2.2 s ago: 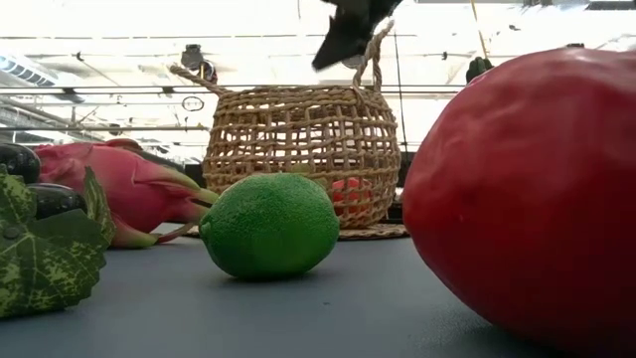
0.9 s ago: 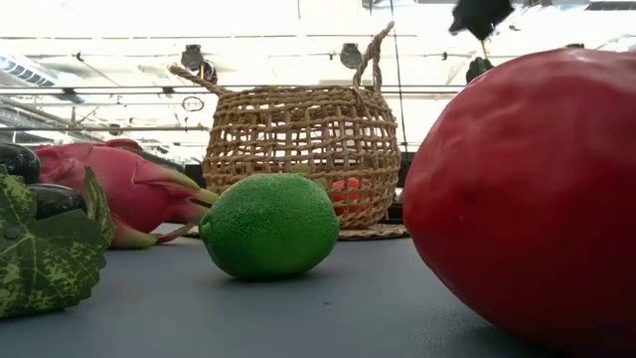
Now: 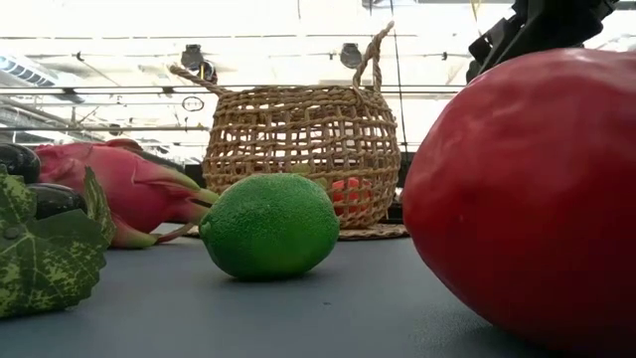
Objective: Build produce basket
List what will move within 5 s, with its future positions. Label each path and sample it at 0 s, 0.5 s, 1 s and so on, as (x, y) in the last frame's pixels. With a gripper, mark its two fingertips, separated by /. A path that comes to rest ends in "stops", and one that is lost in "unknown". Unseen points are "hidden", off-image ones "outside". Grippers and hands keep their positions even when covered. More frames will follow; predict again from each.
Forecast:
pink dragon fruit: (119, 193) (119, 193) (119, 193) (119, 193) (119, 193) (119, 193) (119, 193) (119, 193) (118, 194) (122, 187) (135, 163)
robot's left gripper: outside (255, 21)/outside (218, 83)/(232, 55) (210, 115)/(227, 93) (198, 150)/(220, 141) (181, 190)/(216, 178) (203, 189)/(237, 171) (202, 216)/(236, 207) (211, 213)/(224, 210) (223, 196)/(224, 196) (218, 158)/(218, 157)

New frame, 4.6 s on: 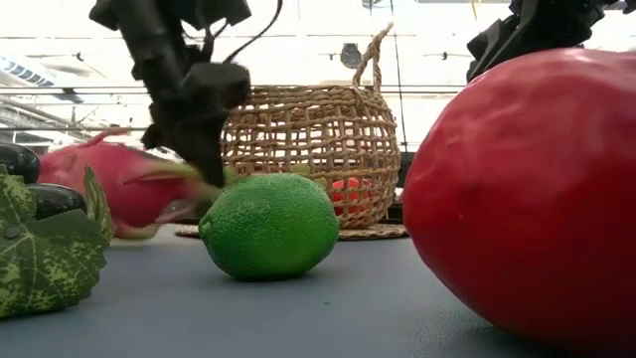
pink dragon fruit: (123, 185) (138, 158) (153, 130) (171, 96) (191, 57) (214, 51) (239, 53) (259, 72) (271, 106) (291, 138) (304, 161)
robot's left gripper: (222, 188)/(223, 188) (226, 144)/(227, 143) (230, 100)/(231, 98) (244, 66)/(245, 65) (254, 16)/(254, 15) outside (278, 7)/(278, 7) (300, 34)/(300, 34) (308, 78)/(309, 77) (325, 104)/(327, 103) (324, 113)/(325, 113)

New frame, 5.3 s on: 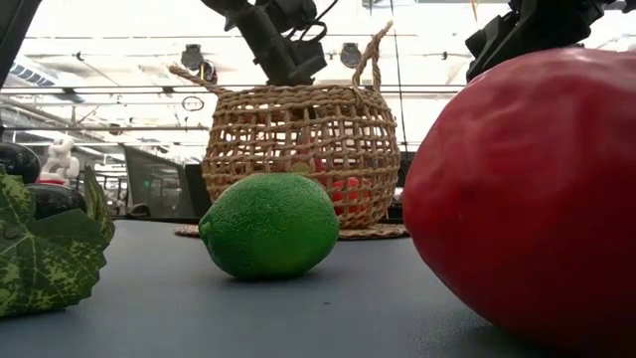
robot's left gripper: (313, 122)/(315, 122) (297, 120)/(307, 123) (289, 91)/(299, 91) (280, 44)/(285, 42) (256, 22)/(259, 17) (244, 34)/(245, 28) (232, 13)/(231, 4) outside outside outside outside
robot's right gripper: (486, 76)/(474, 82) (486, 76)/(474, 82) (486, 76)/(474, 83) (486, 76)/(474, 83) (485, 75)/(473, 82) (480, 49)/(470, 61) (476, 5)/(465, 25) outside outside outside outside

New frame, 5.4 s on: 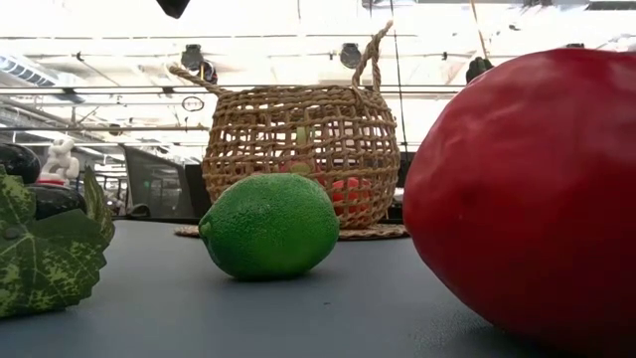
red mango: (556, 199) (556, 199) (556, 199) (550, 200) (544, 202) (529, 160) (502, 30) hidden hidden hidden hidden
robot's right gripper: outside outside/(498, 81) outside/(452, 110) outside/(454, 226) outside/(425, 221) outside/(438, 196) outside outside outside outside outside

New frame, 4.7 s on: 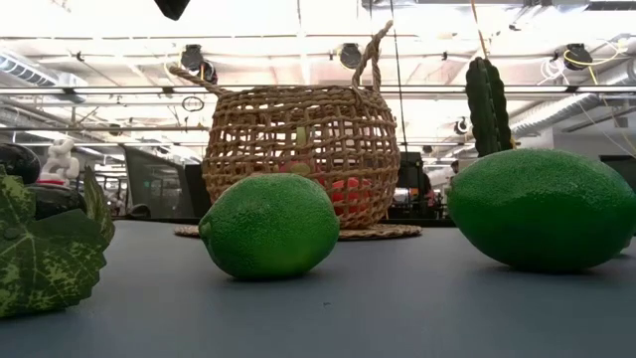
robot's right gripper: outside outside outside outside outside outside outside outside outside outside (302, 6)/(318, 18)

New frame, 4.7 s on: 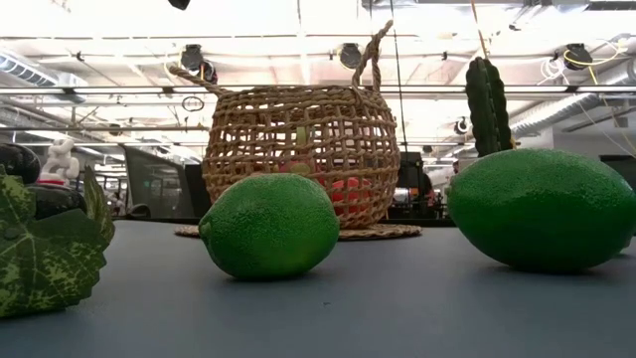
red mango: hidden hidden (321, 73) (313, 115) (321, 126) (342, 172) (347, 182) stops
robot's right gripper: outside (310, 23)/(324, 34) (314, 73)/(322, 76) (311, 119)/(315, 115) (316, 130)/(318, 125) (315, 123)/(317, 117) (320, 39)/(323, 44) outside outside (561, 86)/(524, 103) outside/(609, 193)

